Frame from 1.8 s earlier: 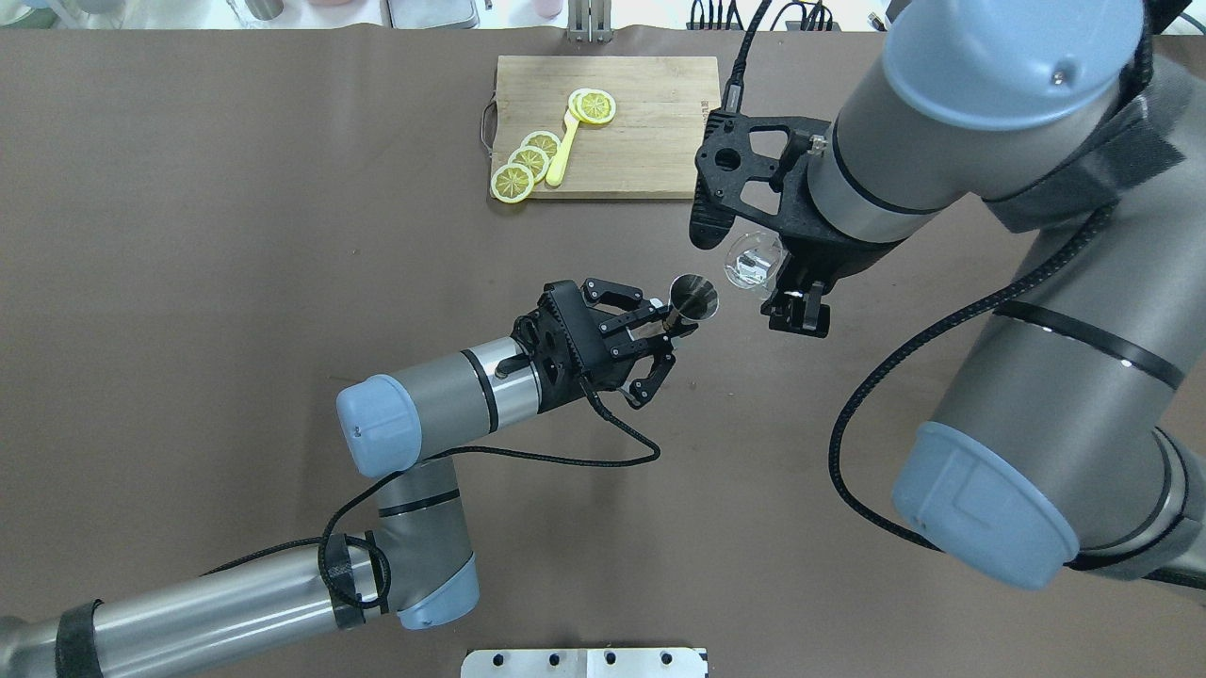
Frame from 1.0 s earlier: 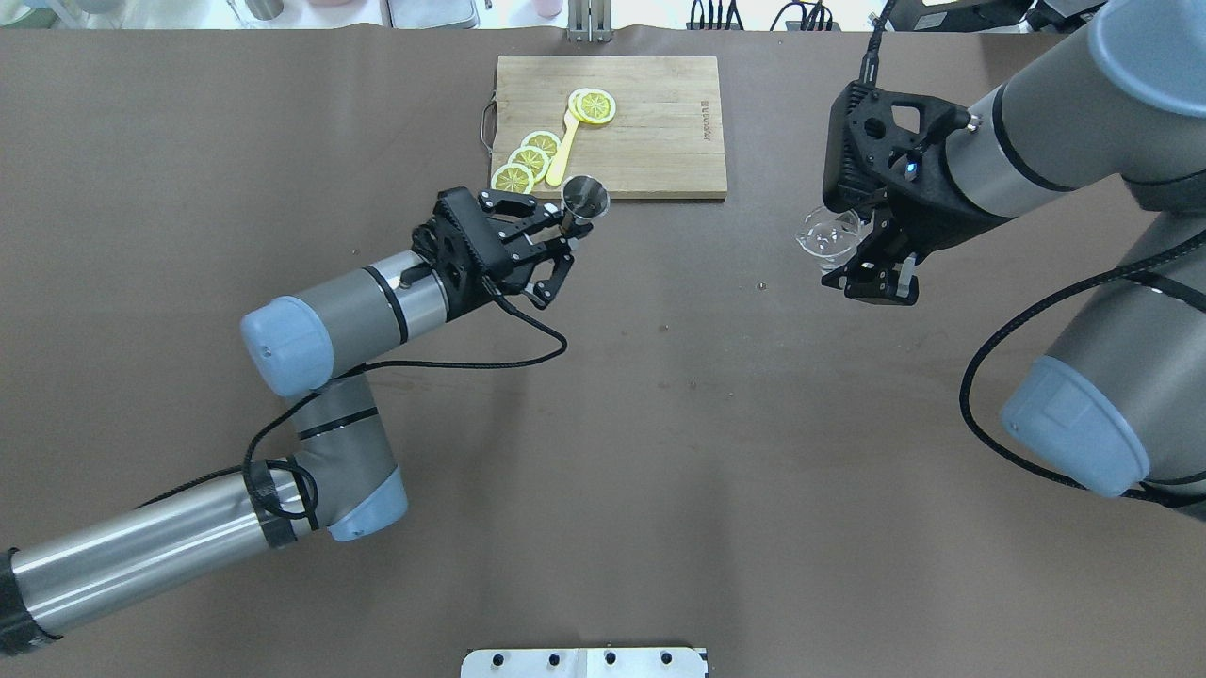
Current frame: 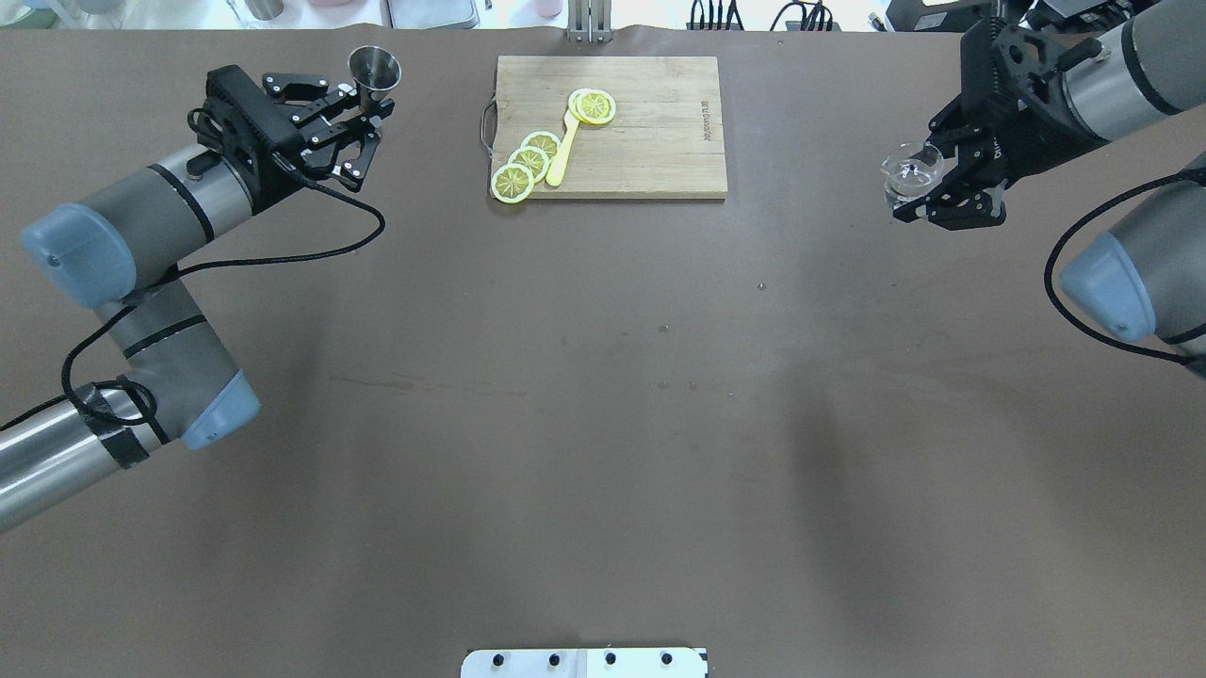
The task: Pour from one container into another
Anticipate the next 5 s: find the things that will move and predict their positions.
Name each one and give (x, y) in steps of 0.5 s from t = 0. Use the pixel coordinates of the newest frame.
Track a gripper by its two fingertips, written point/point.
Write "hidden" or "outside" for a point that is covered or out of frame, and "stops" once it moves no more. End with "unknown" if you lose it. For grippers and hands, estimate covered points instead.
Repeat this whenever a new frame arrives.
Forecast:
steel jigger: (379, 87) (336, 75) (303, 58) (271, 47) (246, 65) (235, 95) (220, 131) (209, 166) (202, 197) (204, 215) (206, 234)
small clear glass cup: (912, 175) (956, 207) (961, 224) (943, 244) (882, 274) (850, 294) (843, 313) (839, 316) (836, 310) stops
robot's left gripper: (369, 90)/(382, 105) (338, 84)/(352, 97) (319, 65)/(334, 77) (275, 55)/(292, 62) (250, 70)/(268, 71) (248, 103)/(266, 101) (228, 124)/(246, 120) (227, 171)/(243, 165) (200, 189)/(216, 182) (193, 202)/(209, 195) (195, 216)/(211, 209)
robot's right gripper: (899, 217)/(899, 178) (934, 238)/(930, 202) (960, 267)/(957, 231) (929, 266)/(931, 232) (859, 299)/(865, 266) (822, 314)/(827, 283) (820, 342)/(819, 309) (824, 345)/(822, 312) (822, 329)/(822, 296) stops

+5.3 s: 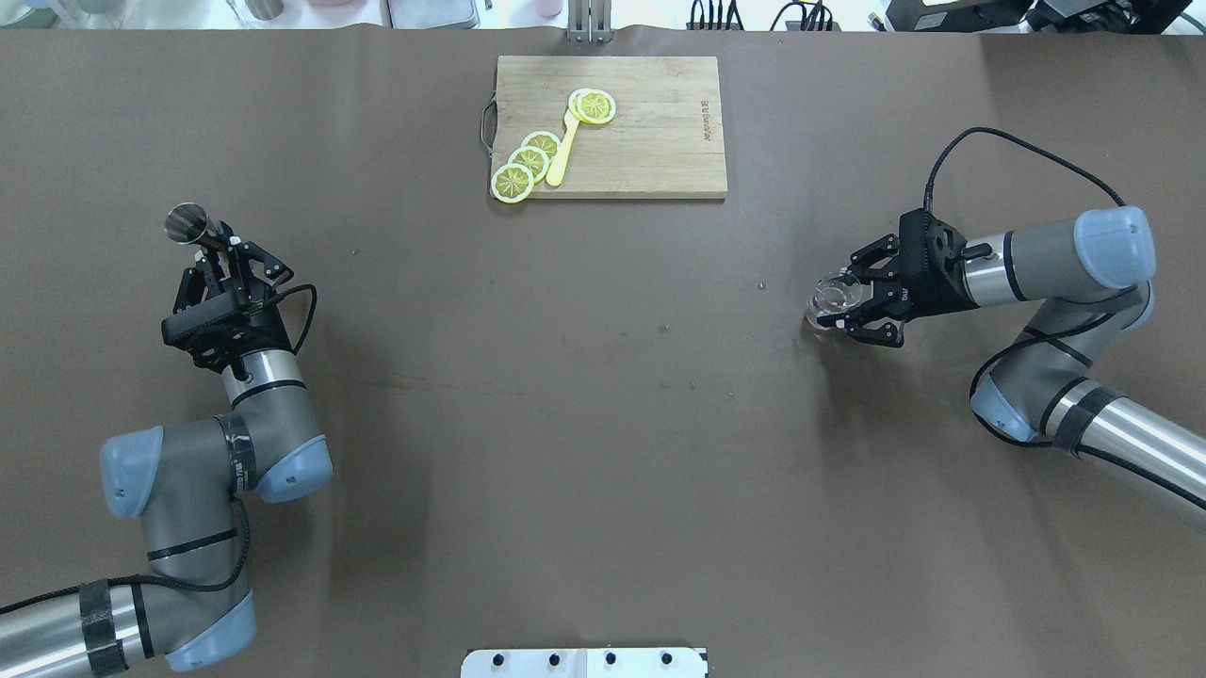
steel jigger: (207, 243) (224, 263) (238, 279) (243, 284) stops
robot's left gripper: (206, 230)/(222, 224) (224, 250)/(240, 244) (237, 264)/(253, 259) (240, 269)/(256, 263) (241, 269)/(256, 264) (239, 270)/(255, 265) (239, 269)/(255, 264) (239, 270)/(255, 264) (235, 272)/(258, 265) (223, 280)/(276, 263) (215, 287)/(285, 264)
robot's right gripper: (818, 322)/(820, 290) (812, 321)/(814, 288) (812, 322)/(814, 282) (817, 329)/(820, 269) (812, 317)/(817, 255) (832, 266)/(839, 203) (859, 220)/(876, 165) (893, 184)/(924, 144) (952, 169)/(1001, 139) (1041, 150)/(1108, 120) (1137, 187)/outside

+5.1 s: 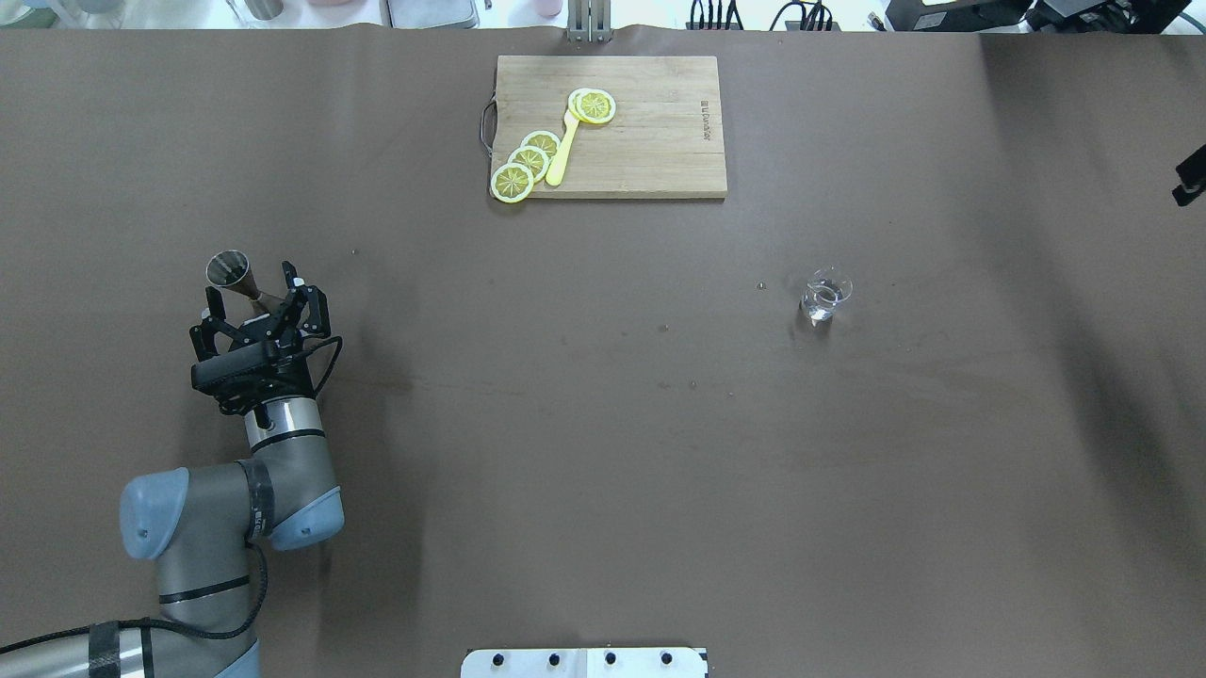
robot's left gripper: (217, 287)/(286, 264) (217, 300)/(288, 279) (202, 314)/(277, 296) (170, 314)/(250, 297) (158, 303)/(244, 288) (161, 296)/(247, 278) (158, 276)/(247, 258) (161, 246)/(255, 232) (138, 169)/(240, 174) (111, 99)/(212, 127) (72, 61)/(165, 93)
robot's right gripper: (1163, 194)/outside outside outside outside outside outside stops

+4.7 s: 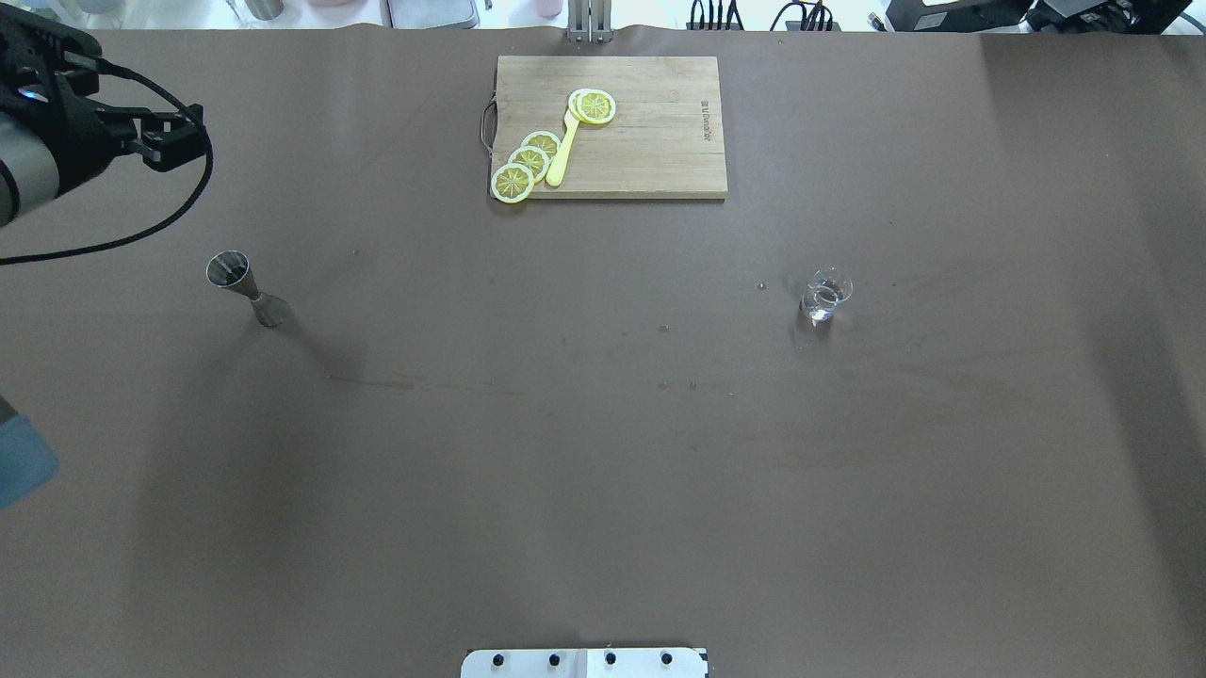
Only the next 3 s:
robot's left gripper: (101, 80)/(198, 113) (38, 61)/(129, 88) outside/(44, 128) outside outside outside outside

